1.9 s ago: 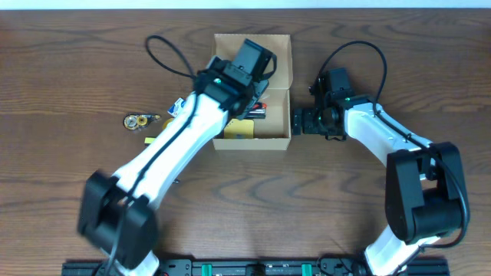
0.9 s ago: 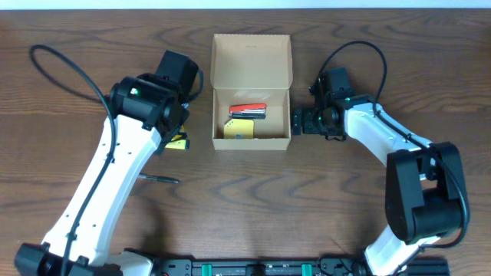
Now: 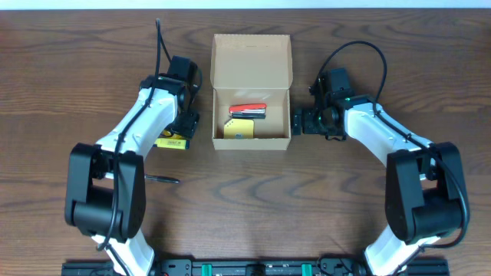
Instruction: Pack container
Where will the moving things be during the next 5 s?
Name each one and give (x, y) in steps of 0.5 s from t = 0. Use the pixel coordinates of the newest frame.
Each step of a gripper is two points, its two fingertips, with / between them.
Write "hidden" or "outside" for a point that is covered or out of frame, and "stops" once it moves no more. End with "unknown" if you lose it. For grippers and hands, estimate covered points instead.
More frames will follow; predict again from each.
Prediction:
yellow tape roll: (173, 128) (173, 128) (174, 129) (175, 130) hidden hidden (209, 60) (255, 99) (271, 118) (274, 121) (276, 123)
robot's left gripper: (161, 121)/(185, 130) (162, 121)/(189, 131) (164, 126)/(186, 132) (168, 129)/(185, 133) (166, 120)/(184, 123) (173, 91)/(192, 93) (202, 60)/(220, 68) (258, 96)/(268, 112) (263, 109)/(271, 125) (271, 108)/(277, 125) (274, 113)/(280, 129)

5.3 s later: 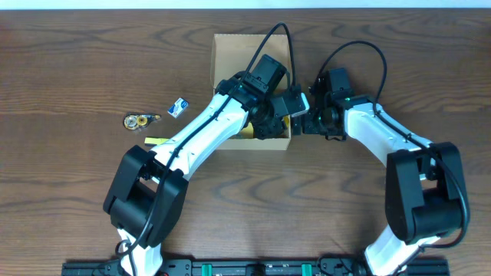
robot's left gripper: (275, 114)/(281, 130) (272, 115)/(277, 131) (272, 115)/(277, 131) (270, 109)/(279, 137) (262, 100)/(272, 125) (186, 75)/(210, 94) (155, 87)/(182, 92) (166, 95)/(190, 104) (166, 99)/(187, 109) (169, 100)/(183, 107) (173, 103)/(185, 109)

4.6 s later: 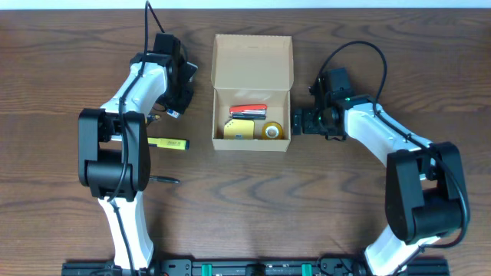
small blue and white staple box: (176, 107) (176, 109) (178, 110) (179, 109) hidden hidden hidden (272, 97) (271, 104) (273, 109) (277, 110)
robot's left gripper: (170, 100)/(184, 107) (173, 105)/(186, 111) (174, 107)/(185, 112) (176, 108)/(183, 111) (174, 84)/(180, 86) (214, 51)/(219, 57) (265, 81)/(269, 87) (268, 87)/(274, 89) (270, 102)/(277, 102) (272, 105)/(279, 105) (277, 106)/(283, 107)

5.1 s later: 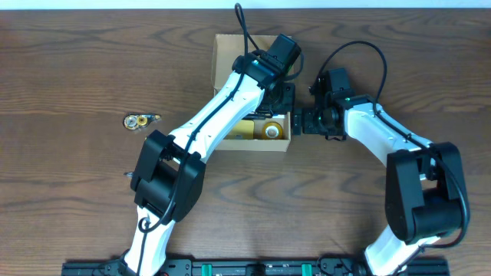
correction tape dispenser: (140, 121) (140, 121) (140, 121) (140, 121) (140, 121) (140, 121) (140, 121) (140, 121) (140, 121) (140, 120) (141, 110)
robot's left gripper: (277, 107)/(283, 107) (274, 106)/(287, 106) (269, 101)/(283, 102) (209, 65)/(224, 66) (165, 75)/(176, 70) (145, 109)/(153, 96) (142, 126)/(146, 109) (135, 130)/(139, 105) (136, 131)/(140, 104) (136, 127)/(142, 99) (141, 117)/(145, 101)

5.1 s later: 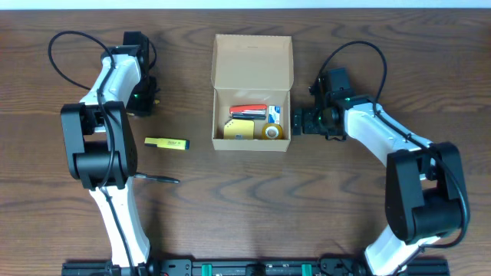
correction tape dispenser: (141, 107) (143, 109) (161, 90) hidden hidden (251, 115) (251, 115) (252, 116) (249, 113) stops
robot's left gripper: (142, 116)/(145, 102) (144, 114)/(148, 105) (158, 83)/(167, 76) (195, 68)/(207, 71) (235, 80)/(240, 91) (246, 96)/(246, 108) (248, 102)/(246, 113) (248, 97)/(244, 119) (247, 90)/(242, 122) (249, 71)/(253, 107) (217, 78)/(239, 104)

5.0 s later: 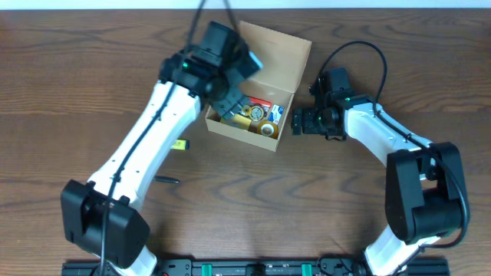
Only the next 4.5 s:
correction tape dispenser: (250, 111) (250, 111) (250, 111) (250, 111) (250, 110) (250, 111) (250, 115) (251, 119) stops
yellow notepad: (236, 120) (236, 120) (236, 120) (236, 120) (236, 119) (237, 121) (237, 125) (238, 129) (240, 131) (243, 130)
robot's left gripper: (217, 78)/(239, 104) (216, 89)/(226, 96) (212, 93)/(221, 98) (209, 94)/(218, 98) (213, 101)/(215, 102) (215, 105)/(215, 105) (213, 112)/(213, 113) (215, 117)/(216, 117) (218, 120)/(219, 120) (221, 119)/(222, 119)

